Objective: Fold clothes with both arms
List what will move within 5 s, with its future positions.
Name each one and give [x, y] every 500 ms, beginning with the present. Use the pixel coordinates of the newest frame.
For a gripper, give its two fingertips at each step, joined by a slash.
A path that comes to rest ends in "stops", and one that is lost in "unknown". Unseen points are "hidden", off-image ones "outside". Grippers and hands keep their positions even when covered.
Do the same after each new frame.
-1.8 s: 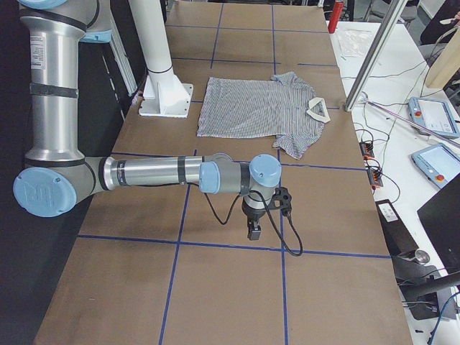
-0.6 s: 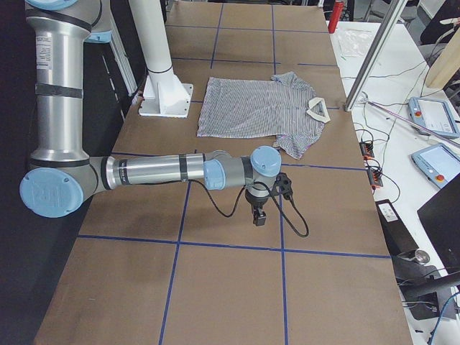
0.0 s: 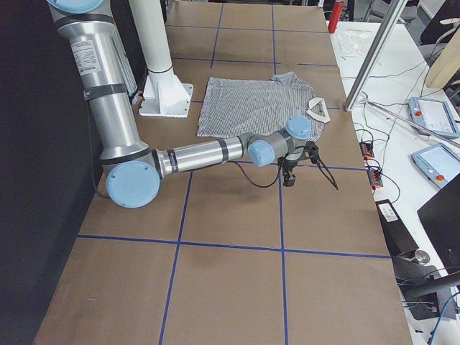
robot's left gripper: outside/[253, 0] outside/[253, 1] outside/[253, 1] outside/[253, 1] outside/[253, 1] outside/[253, 1] outside/[253, 1] outside/[252, 1] outside/[252, 1] outside/[255, 2] [271, 3]/[269, 6]
robot's right gripper: [279, 169]/[284, 187] [298, 144]/[302, 161] [305, 143]/[307, 156] [303, 148]/[304, 159] [300, 151]/[300, 161] [299, 156]/[299, 156] [295, 138]/[295, 138] [289, 115]/[289, 115] [300, 112]/[300, 112] [300, 107]/[299, 116] [296, 102]/[295, 117]

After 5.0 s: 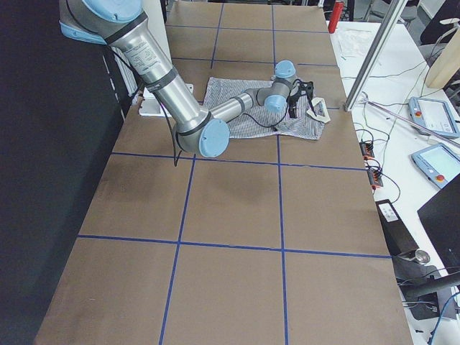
robot's left gripper: [271, 3]/[269, 7] [283, 36]/[284, 41] [289, 55]/[290, 61] [292, 65]/[292, 71] [292, 70]/[292, 75] [292, 71]/[292, 75] [292, 72]/[292, 75] [293, 73]/[293, 73] [293, 73]/[293, 73] [290, 86]/[290, 86] [294, 89]/[294, 89]
robot's right gripper: [296, 102]/[295, 117] [292, 109]/[290, 125] [288, 114]/[286, 131] [286, 117]/[284, 134] stops

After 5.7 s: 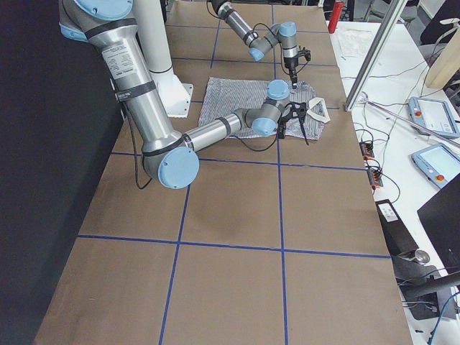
robot's left gripper: [294, 88]/[295, 89] [280, 82]/[281, 87] [268, 75]/[269, 79] [262, 71]/[262, 74] [261, 71]/[262, 74] [260, 72]/[260, 75] [259, 73]/[260, 76] [258, 74]/[258, 77] [239, 77]/[241, 81] [221, 76]/[223, 82] [213, 76]/[216, 83]
robot's right gripper: [285, 120]/[283, 137] [273, 127]/[269, 143] [244, 129]/[238, 144] [218, 128]/[210, 142] [207, 124]/[198, 136] [204, 126]/[196, 136] [203, 130]/[198, 136] [200, 133]/[200, 133] [200, 129]/[200, 129] stops

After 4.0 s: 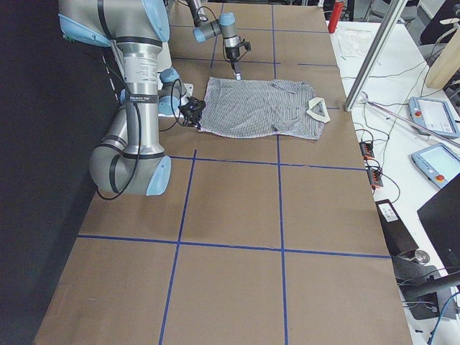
striped polo shirt: [261, 109] [261, 109] [261, 109] [261, 109] [260, 108] [256, 106] [252, 104] [257, 104] [266, 105] [270, 105] [275, 104]
robot's left gripper: [237, 77]/[240, 81] [220, 76]/[223, 82] [213, 76]/[215, 83] [211, 78]/[213, 83] [212, 80]/[212, 80] [201, 71]/[201, 71] [196, 63]/[196, 63] [227, 59]/[227, 59] [263, 65]/[263, 65] [283, 68]/[283, 68] [287, 71]/[288, 71]
robot's right gripper: [200, 129]/[200, 129] [200, 128]/[200, 129] [200, 128]/[200, 129] [200, 129]/[200, 129] [200, 128]/[200, 128] [192, 122]/[192, 122] [192, 113]/[192, 113] [223, 103]/[222, 103] [265, 112]/[265, 112] [293, 120]/[293, 120] [303, 121]/[303, 122]

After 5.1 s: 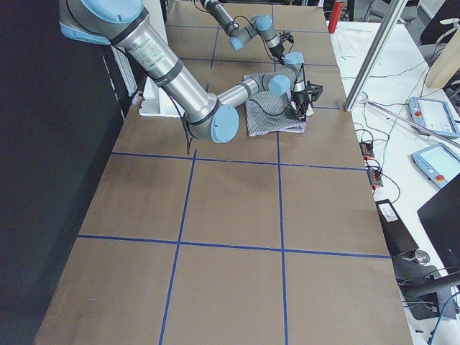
striped polo shirt: [276, 104] [276, 104] [276, 104] [276, 104] [276, 104] [276, 104] [276, 104] [276, 104] [267, 107] [254, 111] [242, 115]
robot's right gripper: [304, 121]/[304, 121] [302, 123]/[301, 124] [300, 124]/[297, 129] [295, 122]/[292, 128] [282, 119]/[277, 128] [263, 122]/[255, 131] [257, 127]/[249, 136] [254, 128]/[247, 136] [251, 132]/[249, 134] [247, 129]/[246, 129] [206, 122]/[206, 122]

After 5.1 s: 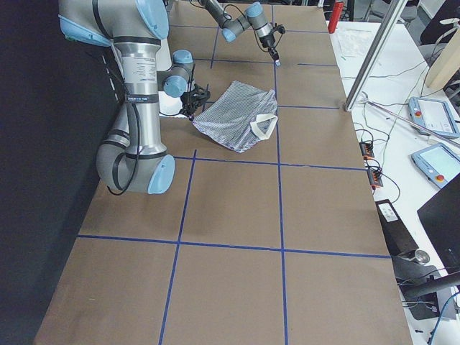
striped polo shirt: [239, 116] [233, 118] [228, 119] [228, 119] [230, 118] [236, 113] [242, 109] [248, 105] [254, 101] [261, 98] [262, 98]
robot's left gripper: [279, 66]/[279, 67] [266, 70]/[267, 70] [236, 78]/[237, 79] [227, 83]/[228, 86] [228, 84]/[229, 86] [229, 85]/[229, 85] [244, 78]/[244, 78] [282, 70]/[282, 70] [301, 72]/[301, 73] [290, 65]/[291, 67] [286, 63]/[287, 65]
robot's right gripper: [194, 121]/[193, 121] [172, 117]/[166, 122] [196, 107]/[184, 117] [209, 107]/[196, 117] [209, 108]/[196, 118] [209, 109]/[196, 119] [209, 109]/[196, 119] [209, 110]/[196, 119] [210, 108]/[197, 117] [220, 100]/[208, 110] [228, 96]/[216, 106]

